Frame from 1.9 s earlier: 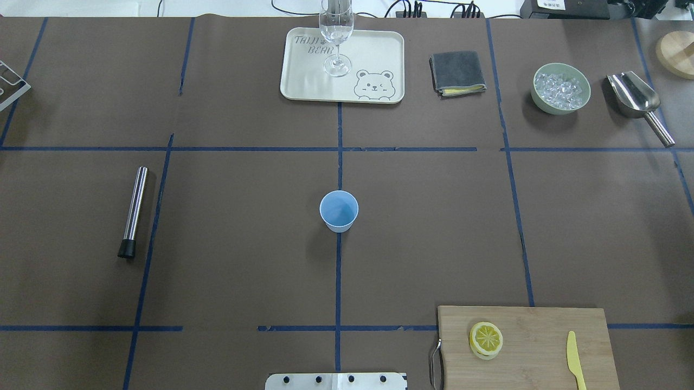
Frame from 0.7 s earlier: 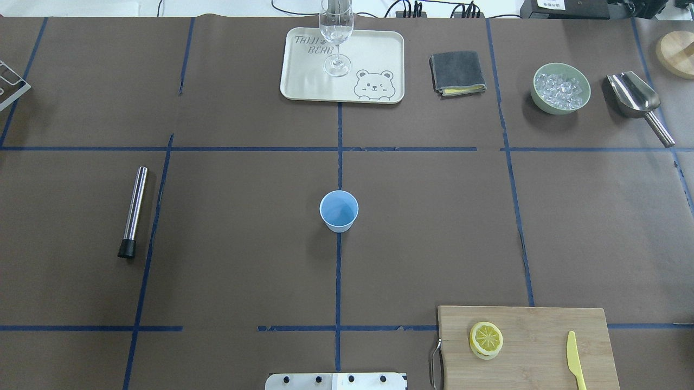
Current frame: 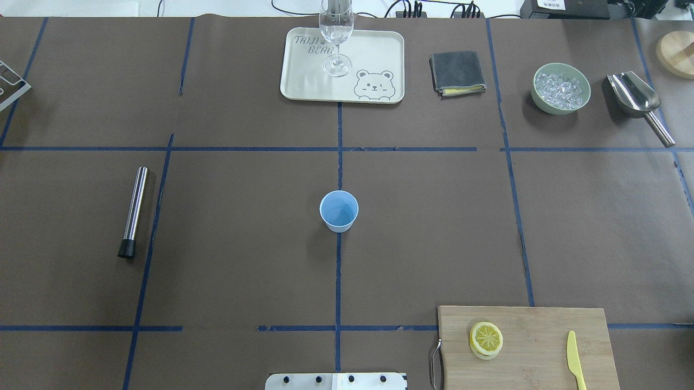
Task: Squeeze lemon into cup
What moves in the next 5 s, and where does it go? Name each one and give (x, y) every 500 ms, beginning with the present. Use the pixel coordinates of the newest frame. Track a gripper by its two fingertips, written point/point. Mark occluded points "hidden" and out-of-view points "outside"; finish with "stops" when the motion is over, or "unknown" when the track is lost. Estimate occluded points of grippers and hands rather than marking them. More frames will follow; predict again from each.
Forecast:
robot's right gripper: outside (640, 175)/(680, 161) (561, 224)/(604, 215) (507, 278)/(550, 272) (472, 311)/(516, 306) (463, 327)/(506, 322) (463, 329)/(505, 324) (464, 333)/(504, 328) (463, 339)/(503, 333) (465, 340)/(500, 335) (468, 338)/(496, 335)

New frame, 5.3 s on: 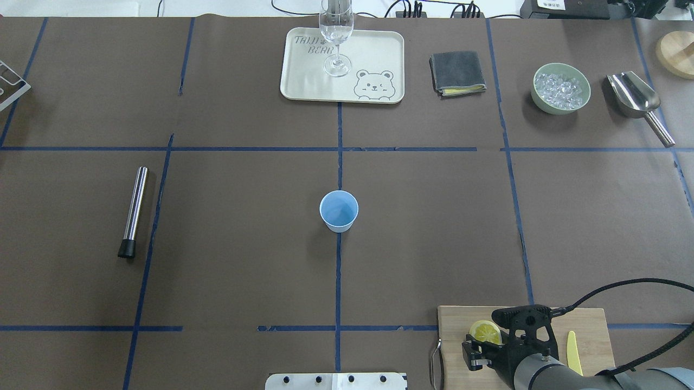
lemon slice: (486, 336) (487, 321) (488, 306) (466, 281) (439, 259) hidden hidden hidden (342, 211) stops
lemon slice: (485, 341) (486, 327) (486, 312) (465, 287) (424, 261) (386, 246) (365, 238) stops
robot's right gripper: (468, 338)/(496, 334) (466, 335)/(494, 332) (466, 314)/(495, 312) (457, 284)/(486, 284) (400, 245)/(432, 246) (349, 202)/(374, 204) (329, 193)/(352, 195) (333, 192)/(379, 195) (366, 184)/(415, 183) (398, 173)/(446, 166) (460, 151)/(505, 136)

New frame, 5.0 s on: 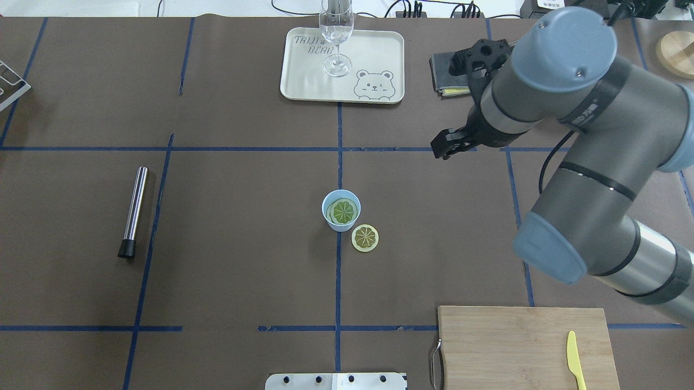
robot's left gripper: outside outside outside outside outside outside (56, 98)/(89, 112) (96, 141)/(133, 143) (103, 167)/(137, 169) (118, 179)/(146, 181) (131, 186)/(153, 188)
robot's right gripper: (460, 151)/(505, 136) (572, 128)/(613, 109) outside outside outside stops

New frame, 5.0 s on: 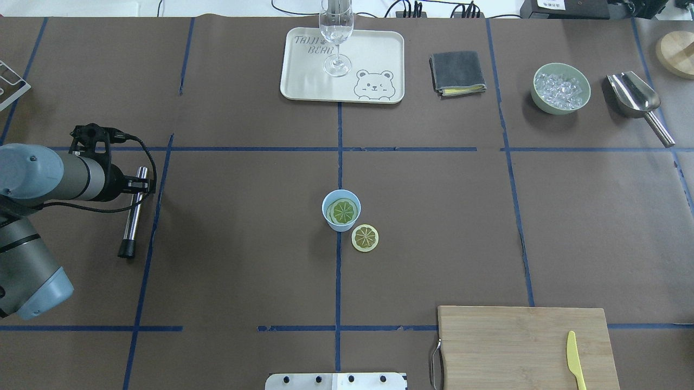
steel muddler with black tip: (133, 213) (133, 213) (135, 212) (168, 178) (201, 145) (238, 120) (286, 116) (328, 135) (343, 152) (349, 165) (349, 173)
robot's left gripper: (131, 186)/(153, 188) (133, 189)/(153, 191) (134, 189)/(152, 191) (140, 187)/(151, 188) (175, 143)/(186, 145) (238, 83)/(250, 86) (287, 84)/(299, 88) (332, 107)/(343, 114) (345, 127)/(357, 133) (350, 140)/(362, 147) (351, 150)/(362, 156)

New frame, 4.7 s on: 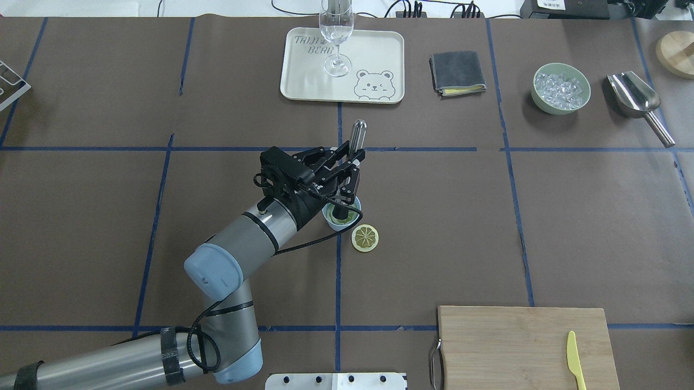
steel muddler with black tip: (350, 169) (348, 176) (349, 176) (359, 151) (317, 127) (241, 114) (178, 124) (160, 154) (142, 184) (134, 200) (124, 206)
robot's left gripper: (353, 145)/(364, 151) (349, 154)/(360, 160) (352, 152)/(363, 158) (363, 125)/(376, 132) (344, 96)/(358, 105) (254, 81)/(265, 89) (162, 104)/(174, 109) (125, 137)/(139, 137) (126, 161)/(139, 161) (138, 177)/(150, 178) (129, 182)/(141, 184)

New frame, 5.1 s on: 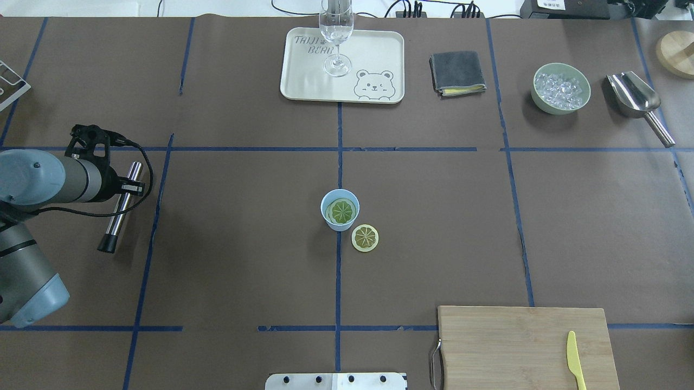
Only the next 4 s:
robot's left gripper: (127, 183)/(139, 186) (123, 185)/(135, 187) (120, 185)/(131, 187) (117, 186)/(130, 188) (92, 167)/(127, 174) outside/(1, 114) outside outside outside

